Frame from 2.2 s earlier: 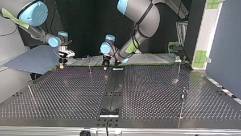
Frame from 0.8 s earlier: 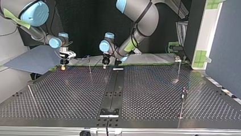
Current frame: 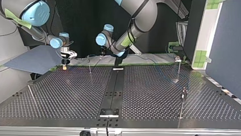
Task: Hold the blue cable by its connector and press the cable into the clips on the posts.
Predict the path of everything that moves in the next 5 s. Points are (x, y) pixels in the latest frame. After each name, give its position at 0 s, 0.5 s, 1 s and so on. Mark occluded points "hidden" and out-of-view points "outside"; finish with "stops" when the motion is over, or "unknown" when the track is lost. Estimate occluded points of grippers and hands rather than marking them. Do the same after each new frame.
robot's left gripper: (102, 57) (96, 52) (101, 47) (95, 49) (93, 52) (95, 52) (95, 52) (96, 53) (96, 53) stops
robot's right gripper: (67, 67) (69, 66) (71, 65) stops

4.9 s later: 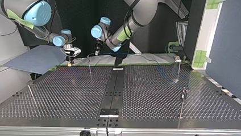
robot's left gripper: (97, 53) (100, 52) (106, 45) (96, 36) (90, 38) (98, 48) (102, 48) (101, 52) (101, 55) (107, 48) (108, 44)
robot's right gripper: (72, 64) (75, 60) (75, 54) (76, 53) stops

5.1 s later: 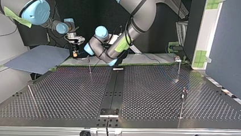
blue cable: (134, 52) (134, 52) (134, 52) (134, 52) (134, 52) (134, 51) (133, 51) (132, 50) (132, 48) (131, 46) (131, 49)
robot's left gripper: (108, 44) (105, 45) (106, 48) (108, 47) (110, 45) (112, 43) (110, 42) (111, 42) (109, 43) (106, 44) (102, 47)
robot's right gripper: (77, 54) (77, 54) (77, 54) (77, 54) (77, 55) (77, 55) (77, 55) (77, 55) (77, 55) (74, 56) (70, 59)

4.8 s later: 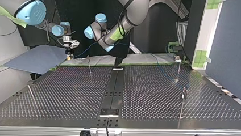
blue cable: (131, 46) (132, 54) (132, 56) (132, 58) (131, 61) (132, 61) (132, 61) (132, 60) (132, 60) (131, 62) (130, 63)
robot's left gripper: (104, 45) (99, 52) (100, 55) (100, 58) (99, 62) (99, 62) (100, 61) (100, 62) (100, 62) (101, 63) (102, 64)
robot's right gripper: (71, 58) (68, 59) (66, 61) (66, 61) (66, 63) (67, 63) (67, 64) (68, 64) (67, 64) (66, 66) (64, 68)

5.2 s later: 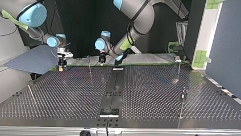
blue cable: (130, 64) (128, 67) (126, 71) (125, 70) (125, 69) (125, 66) (126, 63) stops
robot's left gripper: (102, 65) (105, 69) (106, 71) (106, 72) (106, 67) (100, 65) (97, 57) (95, 57) (92, 57) stops
robot's right gripper: (64, 69) (62, 70) (59, 71) (52, 69) (53, 69) (54, 69) (56, 69) (57, 69) stops

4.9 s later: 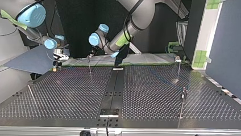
blue cable: (128, 62) (128, 62) (128, 60) (129, 60) (129, 61) (130, 60) (130, 59) stops
robot's left gripper: (92, 55) (91, 55) (91, 57) (94, 62) (96, 65) (96, 65) (99, 61) (104, 59) (108, 56) (113, 48) (120, 41)
robot's right gripper: (58, 69) (59, 70) (60, 70) (61, 70) (62, 70) (64, 70) (65, 71) (66, 71) stops

